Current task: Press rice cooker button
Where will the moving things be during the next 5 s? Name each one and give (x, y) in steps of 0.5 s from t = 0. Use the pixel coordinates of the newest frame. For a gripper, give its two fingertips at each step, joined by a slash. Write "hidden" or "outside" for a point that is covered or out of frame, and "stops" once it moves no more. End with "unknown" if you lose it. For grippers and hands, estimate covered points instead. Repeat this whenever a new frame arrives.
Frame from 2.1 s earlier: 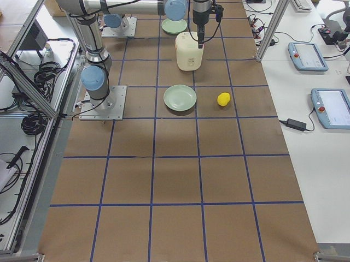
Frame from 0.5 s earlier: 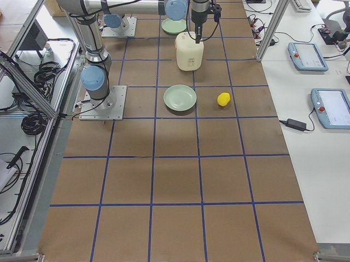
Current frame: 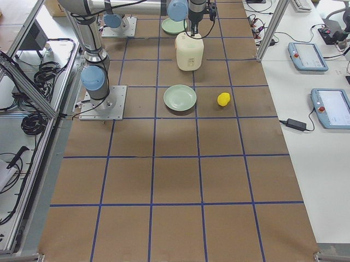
robot gripper: (194, 37)/(194, 35) (195, 39)/(195, 37) (196, 41)/(196, 39) (197, 42)/(197, 41) (197, 44)/(197, 42) (197, 45)/(197, 44) (197, 46)/(197, 45) (197, 47)/(196, 46) (196, 48)/(195, 46) (196, 47)/(195, 45) (196, 45)/(195, 43)

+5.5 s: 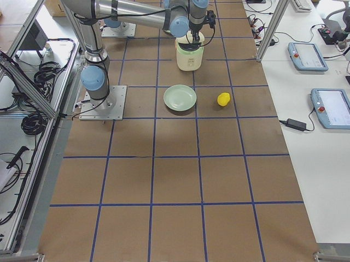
robot gripper: (196, 43)/(195, 41) (194, 42)/(194, 40) (193, 40)/(192, 38) (191, 39)/(191, 37) (190, 41)/(190, 39) (189, 43)/(189, 41) stops

